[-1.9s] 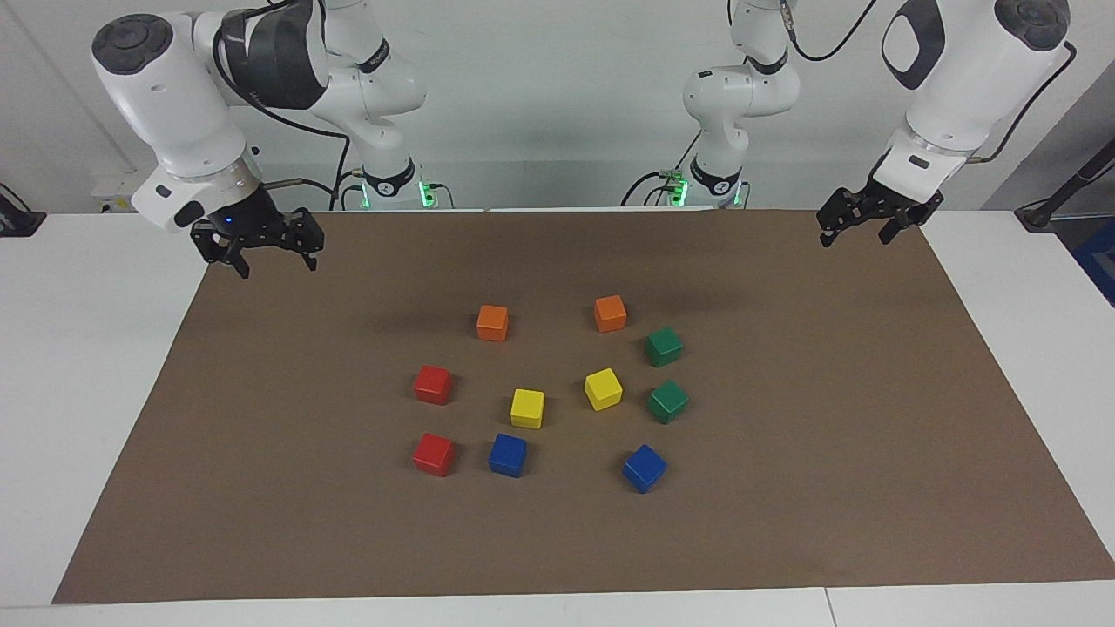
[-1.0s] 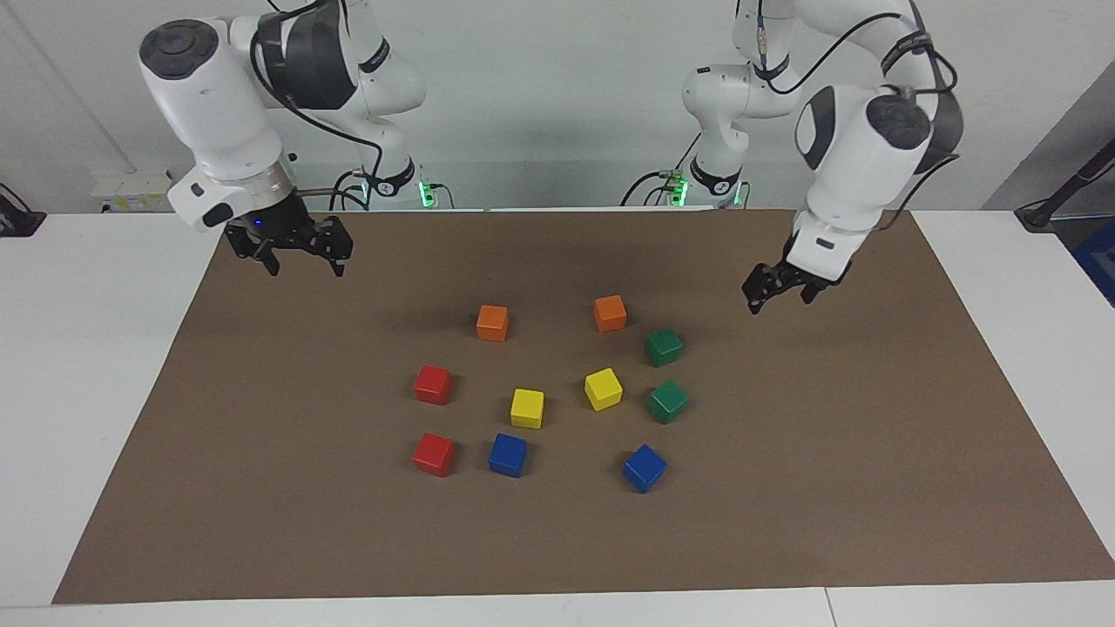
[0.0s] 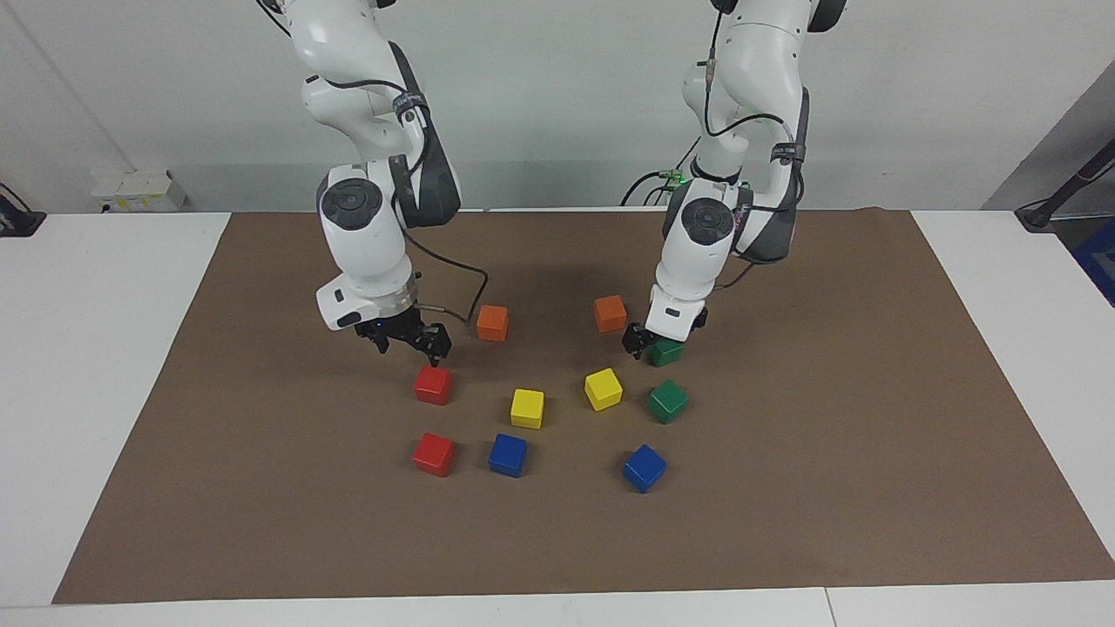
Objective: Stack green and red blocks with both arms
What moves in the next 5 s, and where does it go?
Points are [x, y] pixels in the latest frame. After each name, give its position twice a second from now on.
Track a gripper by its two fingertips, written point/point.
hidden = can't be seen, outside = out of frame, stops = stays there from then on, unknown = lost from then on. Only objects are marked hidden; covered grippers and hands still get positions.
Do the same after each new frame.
red block: [434, 385] [434, 385] [432, 385] [400, 390] [328, 383] [299, 383] stops
green block: [662, 347] [664, 345] [666, 345] [666, 344] [675, 341] [776, 345] [823, 367] [818, 376] stops
robot's left gripper: [641, 358]/[680, 342] [647, 356]/[688, 340] [652, 352]/[694, 339] [649, 354]/[691, 342] [658, 351]/[681, 343] [781, 352]/[807, 347] [805, 381]/[831, 376] [803, 386]/[830, 381] [806, 389]/[848, 373] [695, 411]/[732, 383] [673, 419]/[707, 390]
robot's right gripper: [394, 357]/[440, 371] [413, 369]/[456, 382] [422, 381]/[448, 389] [418, 384]/[443, 391] [315, 379]/[343, 382] [288, 380]/[316, 380] [285, 381]/[326, 381] [288, 382]/[340, 382] [364, 415]/[416, 427] [398, 443]/[447, 461] [409, 454]/[457, 471]

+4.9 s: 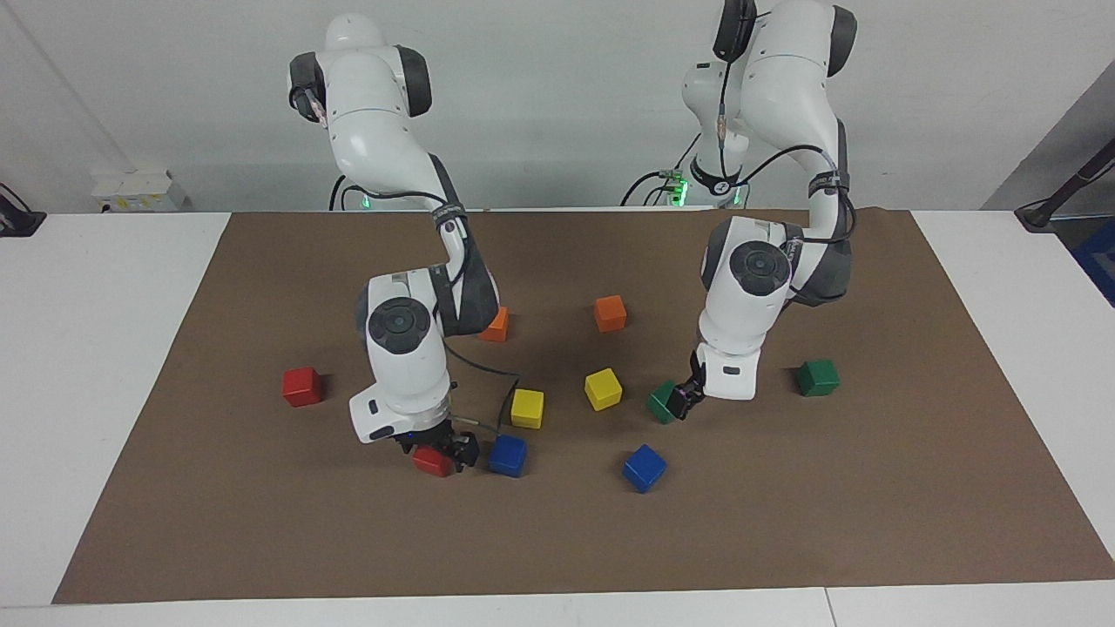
red block: [434, 458] [432, 457] [379, 427] [319, 385] [290, 365] stops
green block: [667, 401] [667, 401] [669, 401] [672, 398] [729, 371] [816, 345] [836, 352] [832, 356] stops
robot's left gripper: [678, 418]/[712, 389] [661, 418]/[694, 392] [658, 419]/[691, 393] [662, 417]/[684, 400] [703, 389]/[726, 374] [811, 345]/[839, 339] [820, 363]/[848, 360] [818, 366]/[845, 364] [813, 370]/[840, 367] [805, 368]/[842, 365] [813, 353]/[860, 349]
robot's right gripper: [409, 453]/[457, 470] [420, 461]/[447, 471] [379, 442]/[409, 448] [287, 378]/[318, 375] [282, 377]/[312, 372] [280, 385]/[311, 380] [282, 386]/[315, 381] [270, 385]/[323, 377] [246, 354]/[305, 341] [244, 281]/[307, 268] [239, 266]/[302, 254]

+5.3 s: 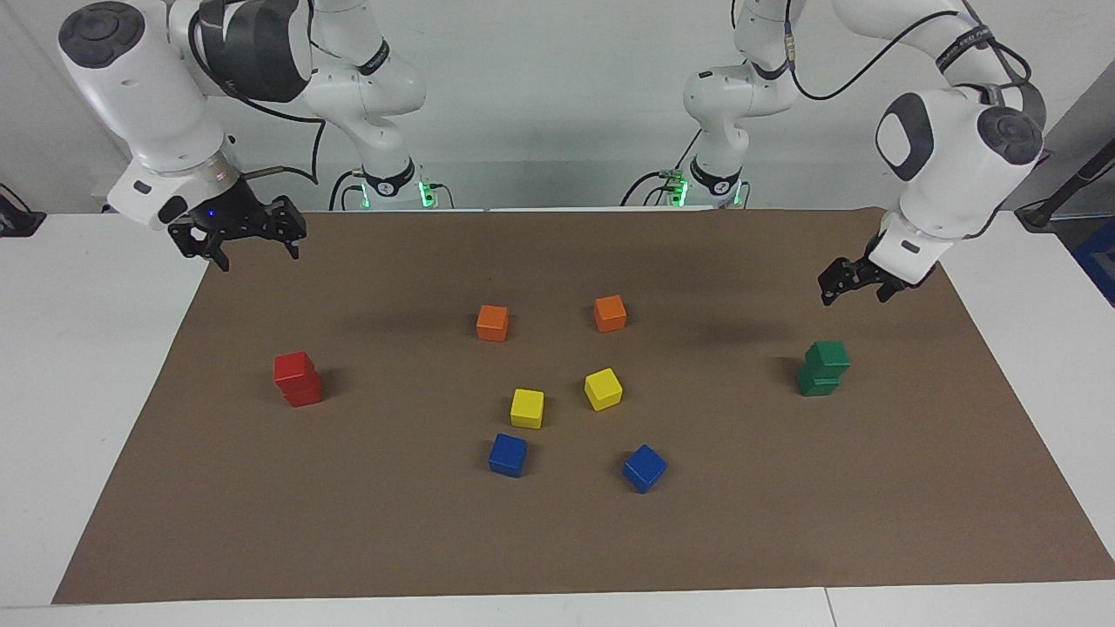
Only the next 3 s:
robot's left gripper: [830, 300]/[881, 296] [833, 271]/[886, 267] [832, 271]/[883, 267] [830, 267]/[880, 262] [822, 266]/[873, 260] [833, 251]/[886, 246] [833, 250]/[886, 245]

